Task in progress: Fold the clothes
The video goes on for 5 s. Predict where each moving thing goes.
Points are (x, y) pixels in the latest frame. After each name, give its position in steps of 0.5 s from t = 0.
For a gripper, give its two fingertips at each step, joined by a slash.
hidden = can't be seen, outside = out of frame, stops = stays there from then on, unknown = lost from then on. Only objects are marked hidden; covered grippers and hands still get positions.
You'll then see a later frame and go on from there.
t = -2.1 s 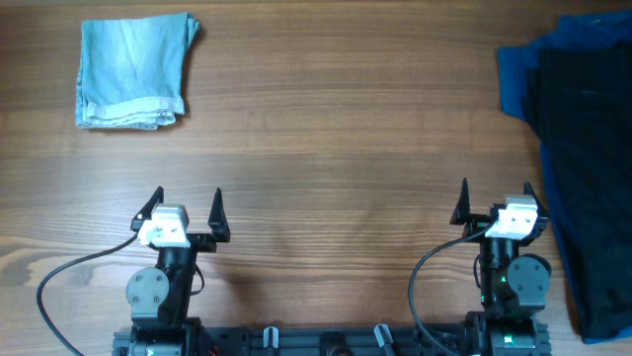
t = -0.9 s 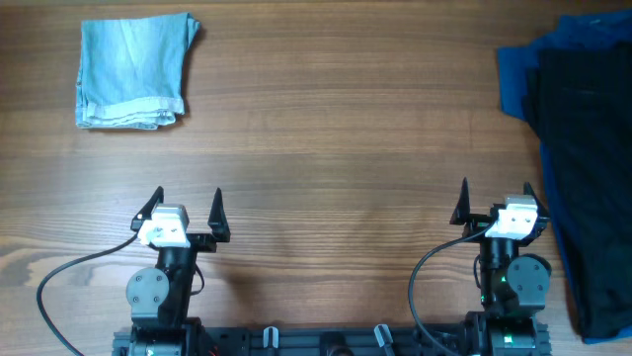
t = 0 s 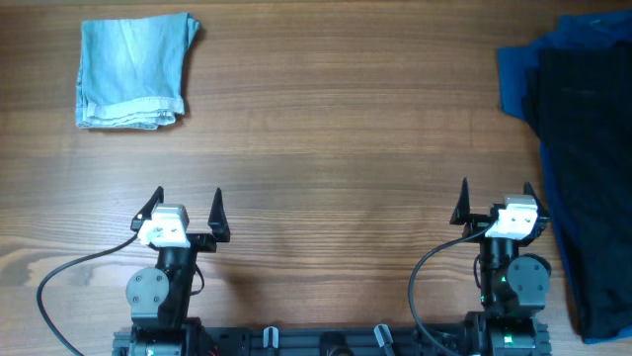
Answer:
robot's right gripper: (467, 180)/(524, 184) (467, 180)/(524, 184) (454, 180)/(511, 174) (463, 172)/(526, 158) (478, 31)/(550, 9) (555, 14)/(611, 16) (531, 48)/(564, 51) (537, 55)/(564, 58) (543, 57)/(563, 59) (539, 63)/(560, 66) (566, 52)/(566, 52)

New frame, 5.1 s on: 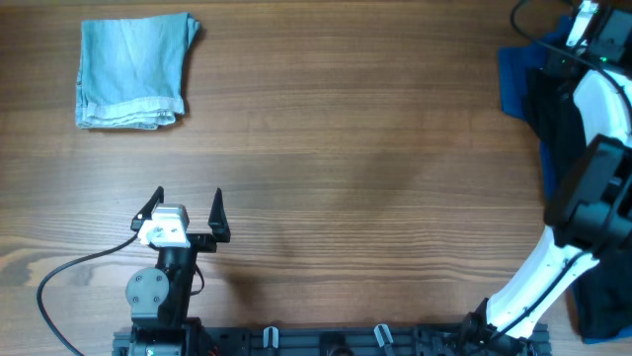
black shorts: (592, 183) (517, 175) (392, 170) (351, 154) (348, 144) (343, 144) (345, 148) (349, 152) (352, 154) stops
robot's left gripper: (162, 189)/(216, 190) (162, 189)/(216, 190) (162, 189)/(216, 190) (162, 189)/(216, 190) (162, 189)/(216, 190) (196, 175)/(248, 198) (217, 85)/(256, 99) (235, 84)/(258, 101) (255, 76)/(260, 103) (272, 77)/(275, 108) (280, 71)/(285, 109)
robot's right gripper: (570, 49)/(570, 49) (462, 30)/(462, 30) (245, 111)/(246, 111) (277, 71)/(277, 71) (301, 63)/(301, 63) (325, 65)/(326, 65) (354, 74)/(354, 74) (362, 78)/(362, 77) stops

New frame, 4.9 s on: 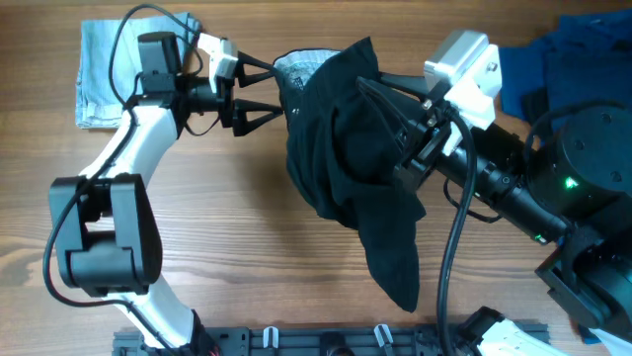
black shorts: (354, 155) (354, 155) (357, 156) (353, 161) (336, 202) (317, 233) (317, 195) (310, 185) (309, 177) (317, 166) (341, 143)
robot's left gripper: (276, 71)/(280, 109) (280, 63)/(289, 101) (300, 66)/(307, 103) (252, 76)/(252, 76) (225, 61)/(226, 72) (226, 62)/(226, 76) (204, 59)/(206, 73) (127, 42)/(138, 65) (120, 45)/(138, 59) (197, 58)/(224, 71) (230, 80)/(245, 101)
robot's right gripper: (363, 78)/(364, 78) (363, 79)/(363, 78) (363, 78)/(364, 78) (361, 80)/(361, 79) (333, 154)/(333, 153) (339, 155)/(340, 155) (291, 49)/(292, 49) (265, 82)/(265, 82) (352, 23)/(352, 23) (343, 25)/(343, 25) (345, 24)/(346, 24)

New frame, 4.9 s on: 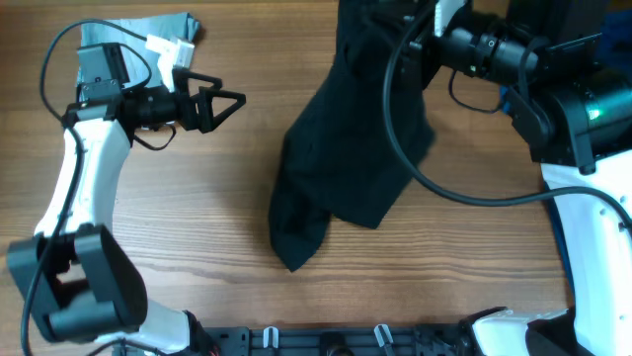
black shorts: (352, 134) (298, 179) (303, 192) (289, 197) (285, 198) (285, 198) (285, 195) (285, 194) (285, 194) (291, 191) (297, 187)
robot's left gripper: (223, 83)/(244, 99) (238, 78)/(244, 103) (229, 67)/(232, 89) (198, 48)/(210, 61) (148, 70)/(176, 58) (196, 69)/(230, 59) (224, 80)/(265, 74) (184, 42)/(234, 34) (139, 79)/(187, 62) (134, 88)/(182, 70) (135, 89)/(182, 70)
robot's right gripper: (359, 16)/(359, 16) (319, 113)/(318, 112) (316, 108)/(315, 107) (242, 78)/(242, 78) (223, 119)/(242, 97) (324, 79)/(363, 62) (362, 90)/(402, 82) (383, 146)/(383, 146) (364, 168)/(364, 168) (359, 169)/(359, 169) (393, 140)/(393, 140)

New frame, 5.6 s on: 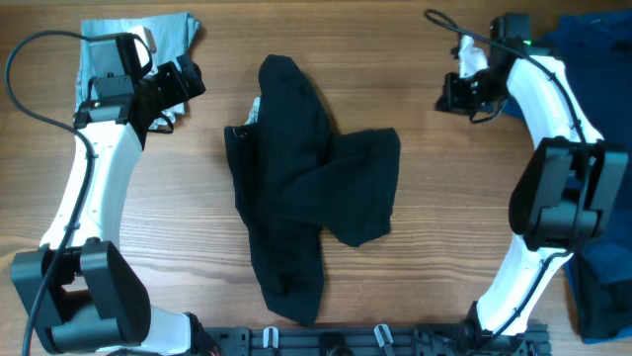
black shorts: (305, 183) (321, 173) (346, 160) (388, 142) (389, 142) (380, 145) (354, 149) (327, 150) stops
robot's left gripper: (154, 90)/(197, 72) (157, 98)/(200, 81) (164, 105)/(205, 87) (267, 113)/(292, 114) (289, 110)/(320, 113) (313, 119)/(314, 119) (284, 74)/(287, 75) (256, 70)/(285, 65) (201, 121)/(232, 117) (197, 130)/(237, 129) (196, 130)/(238, 129)
robot's right gripper: (433, 108)/(434, 108) (370, 152)/(370, 152) (412, 106)/(413, 106) (441, 96)/(441, 96) (441, 97)/(441, 97) (440, 102)/(441, 102) (438, 119)/(440, 119) (421, 166)/(437, 169) (396, 200)/(415, 202) (372, 255)/(393, 260) (366, 263)/(378, 267)

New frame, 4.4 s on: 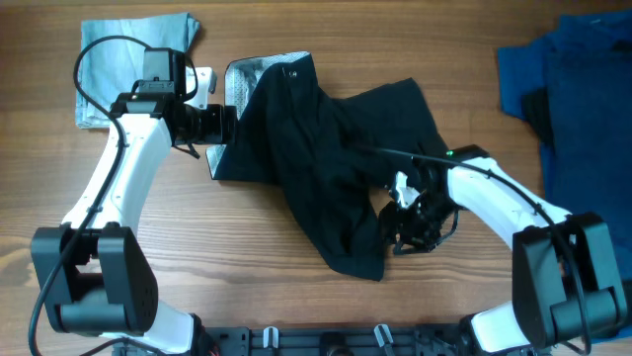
robot's left gripper: (197, 130)/(237, 130) (196, 130)/(237, 129) (196, 130)/(238, 130) (196, 130)/(238, 130) (197, 130)/(239, 130) (198, 130)/(240, 130) (198, 130)/(240, 130) (198, 130)/(240, 130) (198, 133)/(240, 131) (208, 151)/(244, 150) (223, 153)/(244, 154)
robot's right gripper: (374, 247)/(395, 252) (367, 266)/(378, 270) (371, 251)/(384, 254) (369, 255)/(382, 259) (361, 254)/(373, 258) (361, 248)/(361, 248) (355, 247)/(373, 254) (350, 249)/(362, 254) (352, 249)/(352, 249) stops

